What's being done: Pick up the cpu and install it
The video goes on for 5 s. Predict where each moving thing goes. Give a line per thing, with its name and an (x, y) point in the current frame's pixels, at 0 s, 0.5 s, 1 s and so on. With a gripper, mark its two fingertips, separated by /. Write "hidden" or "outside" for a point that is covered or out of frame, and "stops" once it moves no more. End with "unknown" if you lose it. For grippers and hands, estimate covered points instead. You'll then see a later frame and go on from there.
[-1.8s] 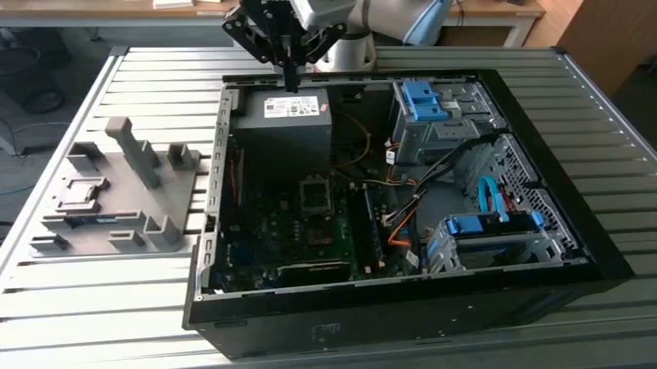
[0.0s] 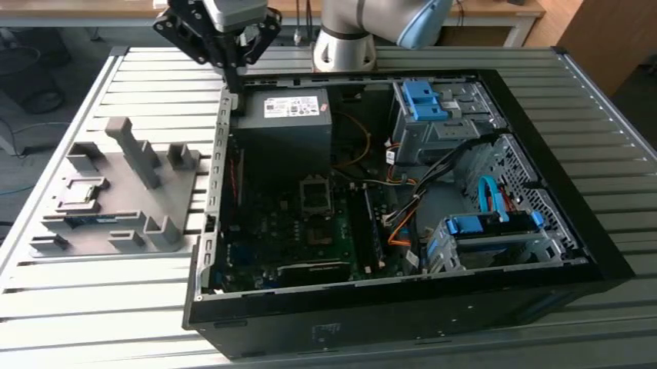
gripper: (239, 93)/(239, 93) (226, 93)/(226, 93) (217, 94)/(217, 94) (207, 94)/(207, 94) (197, 95)/(197, 95) (186, 95)/(186, 95) (174, 96)/(174, 96) (163, 96)/(163, 96) (154, 96)/(154, 96) (144, 97)/(144, 97) (136, 97)/(135, 97)

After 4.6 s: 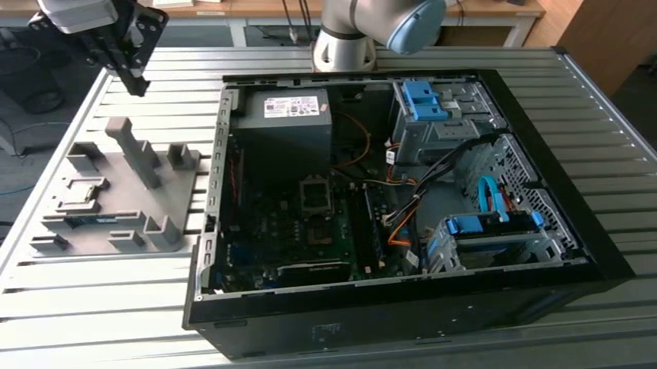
gripper: (143, 97)/(142, 97) (134, 97)/(134, 97) (123, 98)/(123, 98) (111, 98)/(110, 98) (98, 99)/(98, 99) (86, 100)/(86, 100) (72, 100)/(72, 100) (57, 101)/(57, 101) (45, 102)/(45, 102) (34, 102)/(34, 102) (25, 104)/(25, 104)

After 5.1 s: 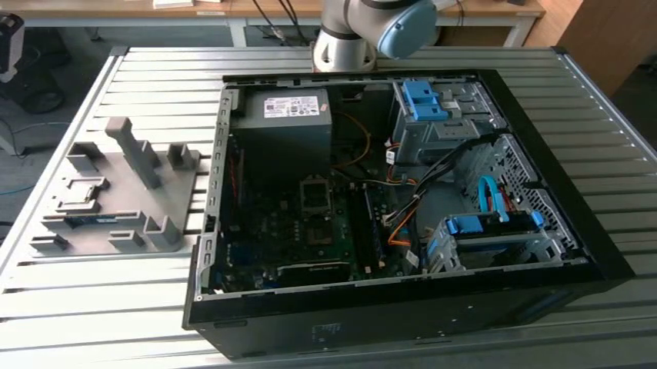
gripper: (24, 104)/(24, 104) (27, 109)/(27, 109) (32, 115)/(32, 115) (35, 119)/(35, 119) (38, 122)/(37, 122) (39, 125)/(39, 125) (40, 127)/(39, 127) (40, 128)/(40, 128) stops

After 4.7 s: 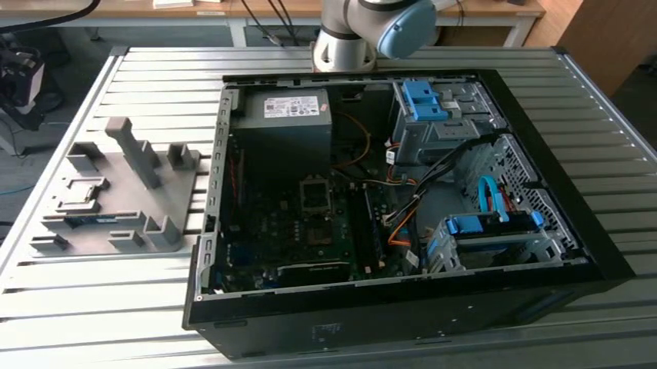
gripper: (40, 132)/(40, 132) (40, 134)/(40, 134) (41, 136)/(41, 136) (42, 139)/(42, 139) (43, 141)/(43, 141) (44, 143)/(44, 143) (45, 145)/(45, 145) (45, 147)/(45, 147) stops

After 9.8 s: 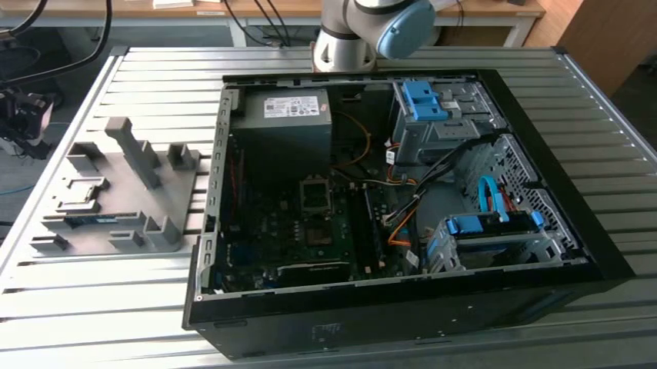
gripper: (49, 161)/(49, 161) (49, 162)/(49, 162) (50, 163)/(50, 163) (52, 166)/(52, 166) (56, 167)/(56, 167) (60, 169)/(60, 169) (57, 171)/(57, 171) (60, 173)/(60, 173) (62, 173)/(62, 173) (66, 176)/(66, 176) (70, 179)/(70, 179)

